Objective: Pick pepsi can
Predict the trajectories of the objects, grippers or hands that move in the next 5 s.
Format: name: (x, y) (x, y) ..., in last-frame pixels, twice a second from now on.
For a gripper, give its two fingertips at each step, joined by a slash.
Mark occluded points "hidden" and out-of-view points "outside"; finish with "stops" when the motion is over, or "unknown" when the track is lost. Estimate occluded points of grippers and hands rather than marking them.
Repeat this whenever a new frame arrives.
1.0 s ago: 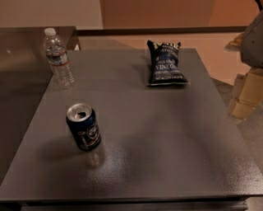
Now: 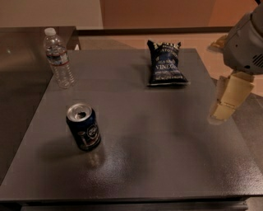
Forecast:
blue Pepsi can: (84, 127) (84, 127) (84, 127) (84, 127) (84, 127) (84, 127) (84, 127) (83, 127) (81, 125) (81, 116) (82, 111)
robot gripper: (214, 121)/(208, 49) (187, 125)/(183, 55) (165, 129)/(164, 61) (145, 132)/(147, 66) (127, 135)/(132, 70) (110, 144)/(113, 77) (96, 148)/(98, 86) (86, 146)/(86, 95) (78, 135)/(78, 105) (78, 126)/(79, 97) (78, 120)/(79, 91)

